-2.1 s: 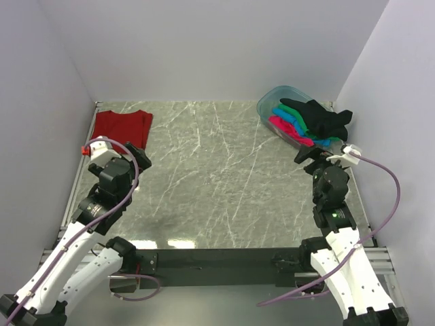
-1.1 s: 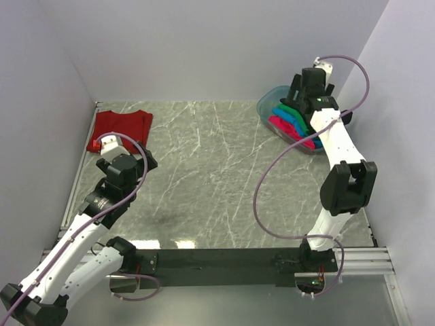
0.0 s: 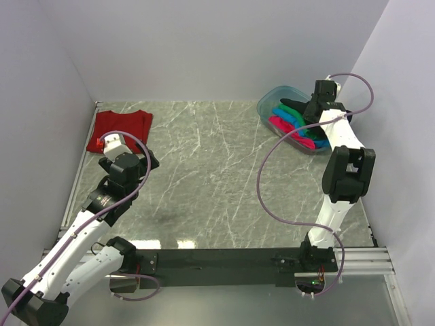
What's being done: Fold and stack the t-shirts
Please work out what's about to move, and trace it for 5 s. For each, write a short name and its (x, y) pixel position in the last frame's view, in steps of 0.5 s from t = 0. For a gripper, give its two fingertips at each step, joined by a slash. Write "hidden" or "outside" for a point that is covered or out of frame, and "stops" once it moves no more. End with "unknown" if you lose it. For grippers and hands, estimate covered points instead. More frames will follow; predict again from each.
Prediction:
black t-shirt: (321, 119) (319, 112) (266, 129) (226, 182) (226, 182) (226, 182) (225, 179) (223, 176) (218, 179) (214, 171) (211, 171)
teal plastic bin: (299, 120) (298, 123) (301, 124) (301, 124) (301, 124) (301, 124) (303, 123) (308, 123) (315, 122) stops
green t-shirt: (304, 123) (304, 126) (309, 128) (311, 128) (311, 128) (311, 128) (312, 128) (314, 127) stops
robot's left gripper: (128, 162)/(151, 152) (128, 162)/(151, 152) (130, 162)/(153, 152) (157, 172)/(178, 167) (214, 202)/(234, 206) (231, 206)/(248, 209) (231, 205)/(231, 205) (210, 185)/(210, 185) (200, 170)/(200, 170) (189, 143)/(189, 143) (181, 146)/(181, 146)
robot's right gripper: (309, 118)/(312, 120) (317, 110)/(317, 110) (267, 95)/(281, 95) (249, 160)/(265, 162) (262, 154)/(276, 159) (272, 142)/(285, 149) (250, 128)/(263, 132) (255, 114)/(268, 119) (274, 113)/(287, 118) (247, 132)/(263, 135) (226, 198)/(242, 195)

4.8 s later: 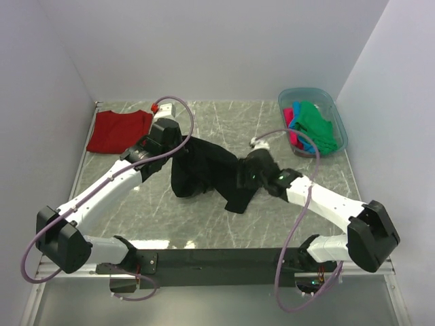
black t-shirt: (213, 172) (208, 170) (201, 167) (203, 148) (213, 169) (217, 181) (217, 180) (216, 178) (199, 184) (193, 186) (193, 186)
robot's left gripper: (183, 144)/(183, 144) (178, 145)/(178, 145) (168, 143)/(168, 143) (137, 106)/(137, 106) (140, 153)/(157, 145) (153, 182)/(170, 175) (160, 189)/(173, 184) (162, 155)/(162, 155) (112, 128)/(112, 128) (118, 147)/(118, 147) (118, 147)/(118, 147)
robot's right gripper: (237, 179)/(252, 178) (222, 208)/(237, 204) (230, 200)/(230, 200) (278, 131)/(278, 131) (268, 160)/(268, 160) (266, 157)/(266, 157) (267, 158)/(267, 158) (269, 155)/(269, 155) (253, 178)/(253, 178) (246, 198)/(255, 196) (241, 196)/(252, 194)

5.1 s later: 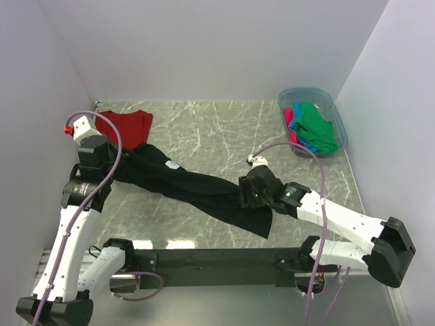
black t-shirt: (193, 186) (193, 186) (193, 186) (193, 186) (193, 186) (193, 186) (193, 186) (194, 186) (197, 184) (214, 157) (200, 154)
robot's left gripper: (118, 147)/(118, 147) (118, 147)/(118, 147) (118, 147)/(118, 147) (118, 147)/(118, 147) (120, 147)/(120, 147) (120, 147)/(120, 147) (120, 147)/(120, 147) (120, 147)/(120, 147) (120, 146)/(120, 146) (110, 101)/(110, 101) (103, 100)/(103, 100)
robot's right gripper: (239, 199)/(251, 197) (241, 206)/(253, 204) (247, 209)/(252, 208) (256, 200)/(256, 200) (247, 198)/(255, 197) (248, 203)/(258, 202) (252, 200)/(262, 198) (260, 197)/(260, 197) (268, 175)/(268, 175) (297, 115)/(297, 115) (315, 118)/(315, 118)

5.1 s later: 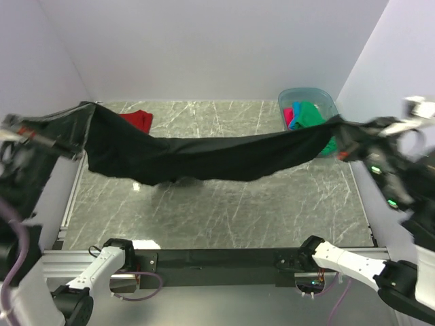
black t-shirt: (197, 153) (221, 182) (213, 158) (194, 84) (199, 137) (201, 144) (202, 148) stops
robot's left gripper: (93, 102)/(93, 102) (121, 90)/(121, 90) (153, 68)/(153, 68) (125, 44)/(125, 44) (154, 171)/(154, 171) (164, 184)/(164, 184) (156, 202)/(170, 194) (158, 190)/(174, 181) (148, 188)/(164, 177) (152, 183)/(166, 173) (151, 184)/(165, 174)
robot's right gripper: (328, 116)/(328, 116) (319, 103)/(319, 103) (270, 78)/(270, 78) (282, 57)/(282, 57) (267, 154)/(267, 154) (277, 166)/(277, 166) (281, 173)/(292, 173) (221, 191)/(228, 188) (184, 217)/(190, 212) (182, 212)/(189, 207) (185, 207)/(185, 207)

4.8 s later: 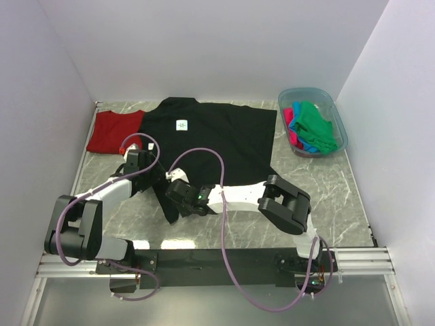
robot's left gripper: (151, 183)/(166, 173) (147, 187)/(162, 177) (155, 199)/(170, 190) (165, 217)/(181, 210) (176, 225)/(193, 220) (179, 229)/(189, 227) (188, 223)/(188, 223) (169, 202)/(169, 202) (146, 188)/(146, 188) (138, 187)/(138, 187) (138, 187)/(138, 187)
robot's right gripper: (182, 209)/(187, 206) (195, 210)/(195, 210) (208, 209)/(208, 209) (226, 202)/(231, 200) (236, 191)/(242, 190) (243, 190)/(249, 189) (252, 183)/(259, 183) (268, 176)/(276, 178) (279, 176)/(287, 178) (276, 181)/(284, 184) (278, 191)/(286, 195)

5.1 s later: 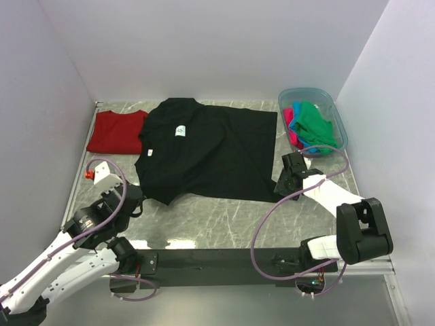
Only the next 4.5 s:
black t-shirt: (205, 152) (205, 153) (207, 155) (208, 160) (209, 160) (210, 160) (210, 153) (210, 149) stops
robot's left gripper: (138, 187)/(138, 187) (139, 187)/(139, 187) (141, 186)/(141, 186) (143, 186)/(143, 186) (146, 187)/(146, 187) (154, 173)/(154, 173) (157, 150)/(157, 150) (161, 134)/(161, 134) (163, 126)/(163, 126) (145, 130)/(161, 124)
robot's right gripper: (278, 193)/(286, 196) (280, 196)/(282, 197) (280, 202)/(280, 202) (285, 205)/(285, 205) (289, 201)/(289, 201) (284, 194)/(284, 194) (282, 176)/(282, 176) (281, 168)/(281, 168) (282, 167)/(282, 167) (277, 163)/(285, 164)

